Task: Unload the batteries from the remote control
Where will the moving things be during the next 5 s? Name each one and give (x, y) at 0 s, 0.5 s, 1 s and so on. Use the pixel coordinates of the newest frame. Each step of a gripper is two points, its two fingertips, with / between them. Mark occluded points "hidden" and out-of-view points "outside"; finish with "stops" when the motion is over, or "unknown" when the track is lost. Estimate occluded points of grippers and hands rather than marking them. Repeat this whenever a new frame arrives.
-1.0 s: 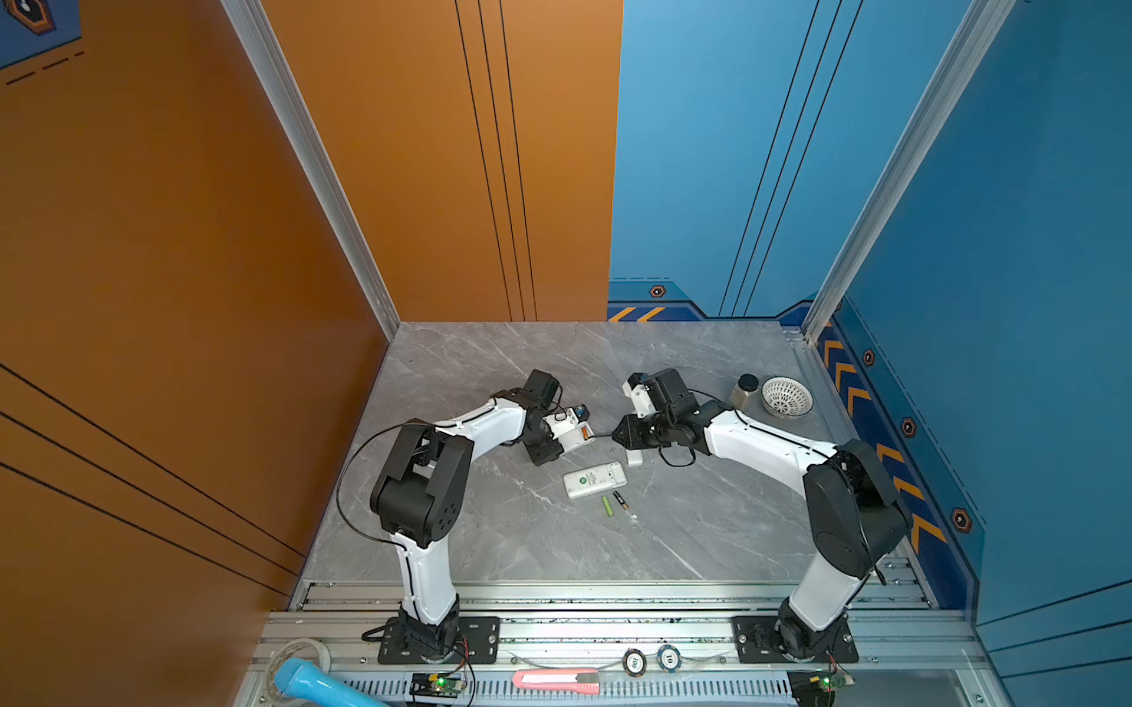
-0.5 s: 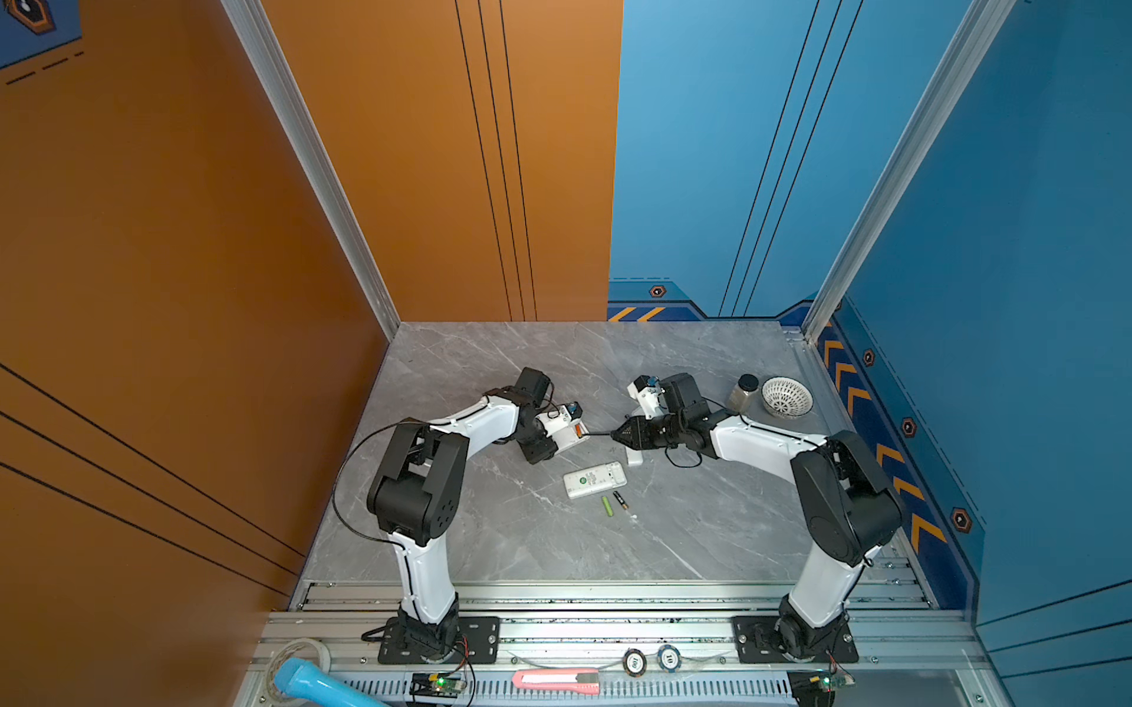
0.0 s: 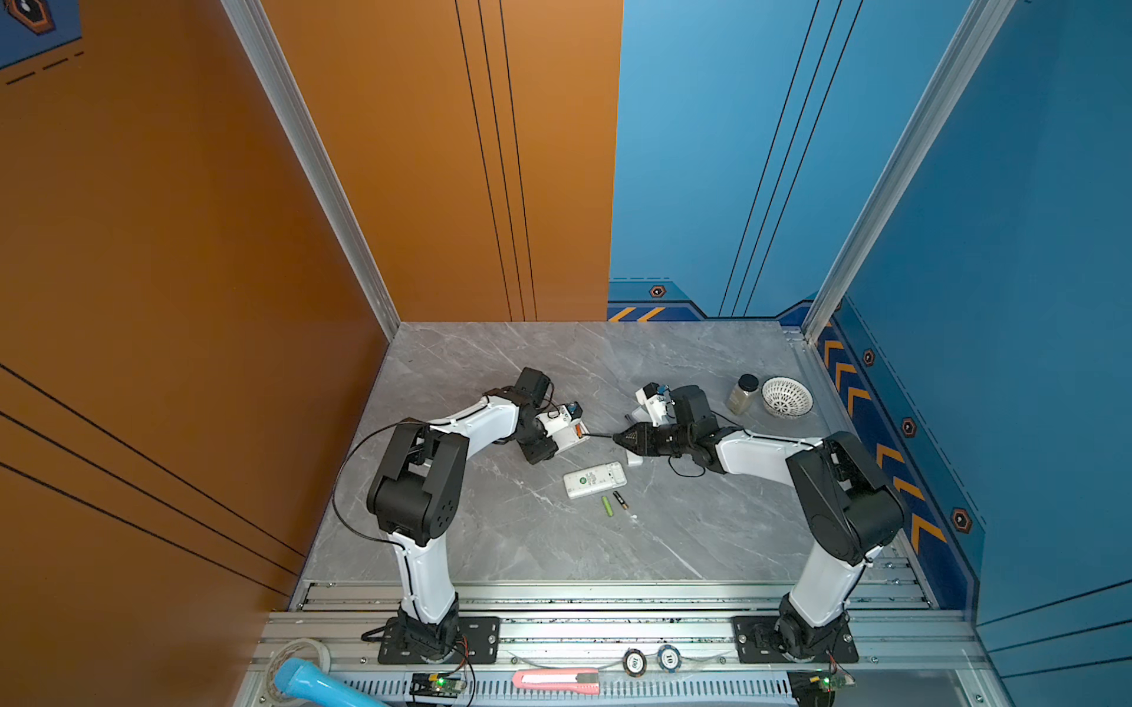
black screwdriver: (624, 437) (624, 445) (649, 430) (660, 409) (649, 410) (645, 413) (641, 415) (646, 417) (672, 428) (669, 435) (645, 450)
red battery: (580, 430) hidden hidden (449, 473) (434, 480) (436, 478) (438, 476) (453, 475) (528, 477) (559, 484) (559, 481)
robot's left gripper: (543, 439)/(552, 457) (550, 443)/(559, 462) (555, 447)/(565, 465) (505, 409)/(543, 423) (413, 495)/(448, 468) (422, 483)/(445, 466) (435, 473)/(448, 464) (446, 478)/(447, 477) (537, 475)/(540, 474) (553, 486)/(572, 481) (539, 477)/(576, 464)
robot's right gripper: (615, 441)/(622, 442) (623, 448)/(629, 448) (647, 430)/(654, 431) (655, 405)/(663, 407) (638, 410)/(646, 412) (629, 409)/(637, 410) (633, 413)/(641, 414) (635, 413)/(644, 415) (661, 427)/(670, 430) (660, 430)/(671, 434) (679, 424)/(707, 440)

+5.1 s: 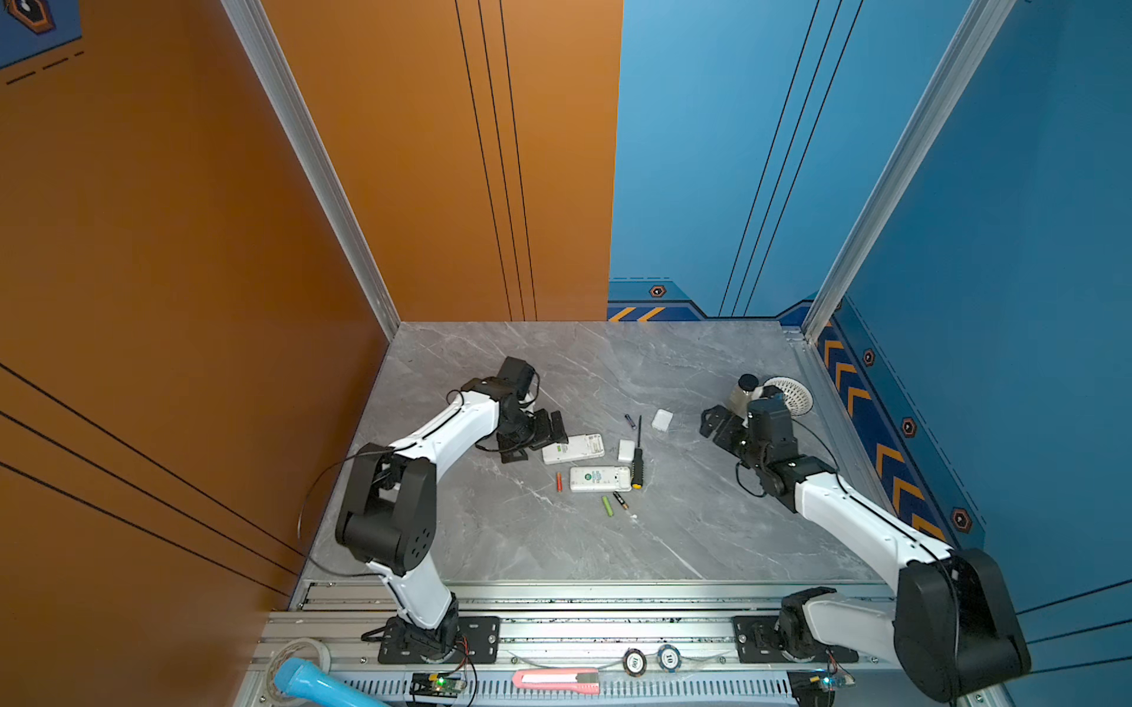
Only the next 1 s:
robot's left gripper: (528, 456)/(566, 441) (432, 430)/(470, 414) (459, 434)/(498, 435)
robot's right gripper: (704, 414)/(739, 435) (770, 446)/(816, 466) (744, 427)/(789, 437)

